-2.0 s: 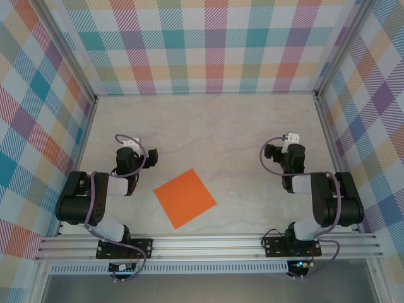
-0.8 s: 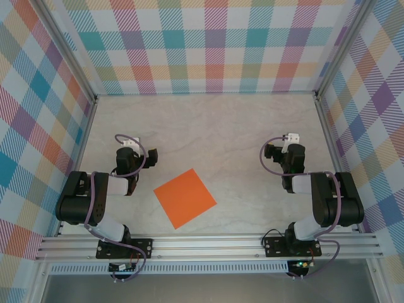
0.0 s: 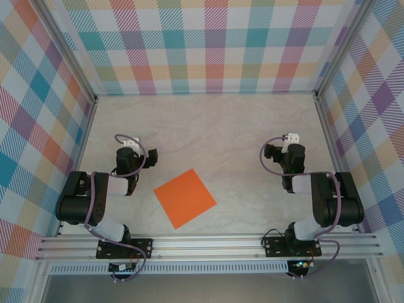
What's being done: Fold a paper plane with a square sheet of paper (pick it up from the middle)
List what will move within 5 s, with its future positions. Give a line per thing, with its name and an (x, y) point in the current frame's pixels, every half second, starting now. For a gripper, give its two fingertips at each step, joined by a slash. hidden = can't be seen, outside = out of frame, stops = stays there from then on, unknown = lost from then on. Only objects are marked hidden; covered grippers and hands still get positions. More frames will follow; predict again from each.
orange square paper: (185, 198) (185, 198) (185, 198) (185, 198) (185, 198) (192, 189) (204, 181) (219, 174) stops
robot's left gripper: (132, 150)/(152, 149) (130, 148)/(151, 148) (114, 148)/(133, 138) (128, 174)/(144, 161) (128, 180)/(145, 168) (135, 182)/(150, 170) (147, 184)/(163, 174) (152, 178)/(168, 168) (162, 178)/(179, 171) (156, 173)/(175, 167) (154, 172)/(172, 165)
robot's right gripper: (270, 143)/(292, 145) (266, 145)/(287, 146) (243, 135)/(259, 139) (193, 181)/(210, 179) (173, 189)/(189, 187) (177, 188)/(194, 185) (201, 171)/(219, 171) (213, 171)/(235, 170) (213, 163)/(235, 165) (203, 171)/(225, 172) (206, 172)/(228, 173)

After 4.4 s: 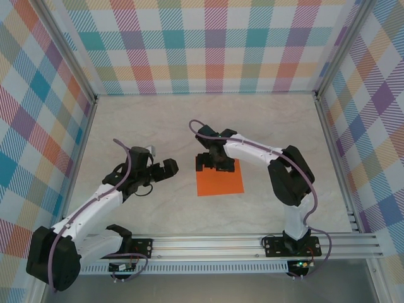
robot's left gripper: (157, 173)/(176, 167) (152, 172)/(171, 165) (159, 173)/(177, 166) (161, 173)/(178, 166) (161, 174)/(178, 166) (163, 174)/(180, 167) (164, 173)/(181, 166) (165, 173)/(182, 166) (165, 173)/(182, 167) (165, 173)/(182, 167) (170, 173)/(187, 168)
robot's right gripper: (202, 169)/(224, 170) (206, 172)/(228, 172) (207, 172)/(229, 173) (208, 173)/(229, 173) (210, 173)/(228, 173) (207, 171)/(229, 171) (206, 173)/(227, 173) (209, 173)/(226, 173) (213, 173)/(225, 172) (213, 166)/(225, 166) (207, 174)/(228, 173)

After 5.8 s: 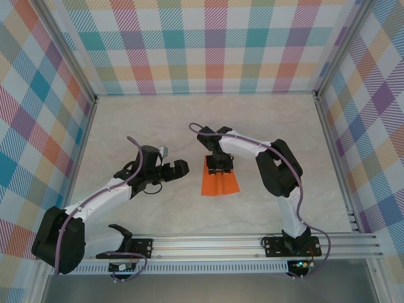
orange square paper: (220, 175) (208, 165) (215, 175) (222, 177) (226, 179) stops
robot's left gripper: (170, 174)/(187, 168) (170, 174)/(187, 169) (171, 174)/(189, 169) (178, 171)/(195, 167) (185, 172)/(203, 168) (191, 172)/(209, 170) (192, 173)/(210, 171) (195, 174)/(212, 172) (197, 174)/(213, 172) (199, 174)/(212, 172) (210, 175)/(216, 174)
robot's right gripper: (215, 173)/(223, 173) (206, 164)/(213, 165) (214, 172)/(222, 176) (223, 174)/(236, 178) (230, 176)/(243, 180) (231, 179)/(243, 183) stops

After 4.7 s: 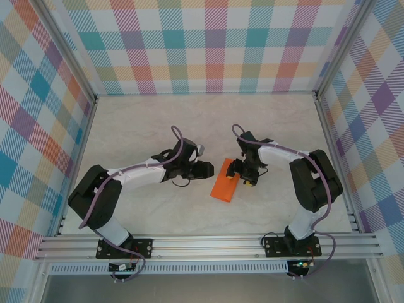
robot's left gripper: (204, 174)/(213, 173) (214, 177)/(217, 176) (215, 176)/(218, 176) (222, 178)/(222, 178) stops
robot's right gripper: (230, 178)/(244, 184) (230, 178)/(244, 184) (231, 179)/(244, 184) (231, 179)/(244, 184) (230, 179)/(244, 184) (230, 179)/(244, 183) (232, 173)/(235, 175) (229, 181)/(232, 183) (229, 182)/(233, 184) (230, 187)/(233, 189) (229, 187)/(233, 189)

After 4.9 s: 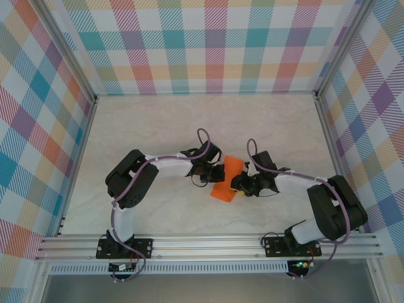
robot's right gripper: (230, 187)/(234, 190) (228, 192)/(232, 195) (226, 189)/(231, 192) (226, 196)/(231, 199) (225, 200)/(229, 203) (227, 183)/(232, 186) (228, 186)/(233, 189) (230, 180)/(234, 183) (228, 169)/(233, 172) (231, 173)/(235, 177) (232, 166)/(237, 169)

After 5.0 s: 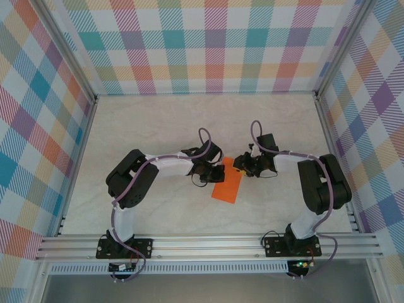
robot's right gripper: (233, 167)/(237, 170) (234, 164)/(238, 167) (234, 164)/(238, 167) (235, 159)/(239, 162) (236, 159)/(240, 163) (236, 161)/(240, 164) (237, 156)/(241, 159) (238, 161)/(241, 165) (233, 172)/(236, 175) (233, 178)/(237, 182) (227, 193)/(232, 196)

